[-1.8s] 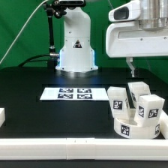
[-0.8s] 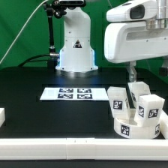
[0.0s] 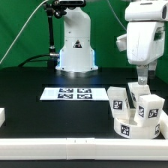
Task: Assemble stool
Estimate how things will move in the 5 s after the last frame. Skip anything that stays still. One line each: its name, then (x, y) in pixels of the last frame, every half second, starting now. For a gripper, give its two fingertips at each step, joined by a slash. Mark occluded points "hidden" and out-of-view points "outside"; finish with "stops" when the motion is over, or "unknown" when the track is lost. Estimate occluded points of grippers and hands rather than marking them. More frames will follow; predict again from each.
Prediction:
white round stool seat: (137, 125) (137, 125) (137, 125) (137, 125) (137, 125) (137, 125) (135, 125) (133, 125) (130, 124) (128, 123) (128, 123)
white tagged stool leg: (140, 96) (140, 96) (140, 96) (140, 96) (141, 96) (141, 96) (142, 97) (142, 98) (142, 98) (142, 99) (144, 99)
white tagged stool leg: (119, 103) (119, 103) (119, 103) (119, 103) (119, 103) (119, 103) (118, 102) (117, 101) (116, 99) (116, 97) (115, 97)
white tagged stool leg: (149, 111) (149, 111) (149, 111) (149, 111) (148, 111) (147, 111) (143, 111) (137, 110) (130, 108) (124, 107) (123, 107)
gripper: (145, 83)/(150, 78) (148, 85)/(139, 79) (150, 87)/(135, 81) (147, 91)/(134, 84) (145, 89)/(139, 85) (145, 89)/(140, 85) (141, 89)/(144, 86) (141, 88)/(152, 87) (140, 87)/(153, 88) (137, 87)/(152, 89) (139, 87)/(153, 89)

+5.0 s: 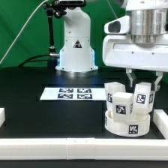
gripper: (139, 87)/(153, 89) (141, 87)/(153, 90) (145, 88)/(148, 90) (146, 88)/(144, 90) (153, 81)/(160, 86) (149, 80)/(166, 83) (145, 82)/outside (141, 84)/outside (137, 86)/(165, 82) (137, 87)/(160, 83) (142, 92)/(159, 88)

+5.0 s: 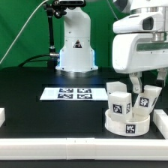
white round stool seat: (127, 123) (127, 123) (127, 123) (130, 122) (136, 122) (136, 122) stops
white tagged stool leg: (146, 101) (147, 101) (146, 101) (148, 102) (150, 102) (149, 102) (150, 103) (149, 103) stops
white tagged stool leg: (117, 97) (117, 97) (117, 96) (121, 96) (126, 96) stops
white tagged stool leg: (120, 107) (120, 107) (120, 106) (122, 105) (128, 106) (128, 106) (130, 107) stops
gripper: (142, 92)/(159, 88) (144, 92)/(153, 90) (144, 92)/(153, 90) (142, 92)/(157, 91) (143, 92)/(159, 92) (143, 91)/(158, 92) (146, 91)/(157, 92) (148, 91)/(153, 94) (150, 91)/(150, 94) (152, 91)/(146, 94) (159, 82)/(153, 88)

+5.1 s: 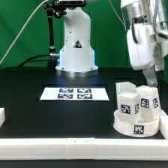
white tagged stool leg: (149, 104) (149, 104) (149, 104) (149, 104) (149, 104) (149, 104) (149, 104) (149, 104) (149, 103) (150, 103) (152, 102)
gripper: (161, 78)/(155, 85) (156, 79)/(162, 84) (152, 79)/outside (148, 80)/outside (145, 82)/outside (146, 85)/outside (144, 90)/(164, 85) (142, 96)/(161, 90) (145, 95)/(155, 92) (145, 94)/(159, 93) (146, 93)/(162, 94)

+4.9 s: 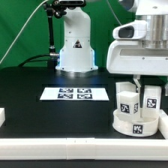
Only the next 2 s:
white round stool seat: (136, 123) (136, 121) (135, 121) (135, 119) (134, 118)
white tagged stool leg: (126, 97) (127, 96) (128, 95) (128, 94) (130, 93)
white tagged stool leg: (129, 106) (128, 105) (127, 104) (126, 104) (124, 102)
gripper: (145, 93)/(161, 94) (149, 92)/(162, 95) (150, 91)/(161, 95) (153, 91)/(155, 95) (155, 91)/(153, 95)

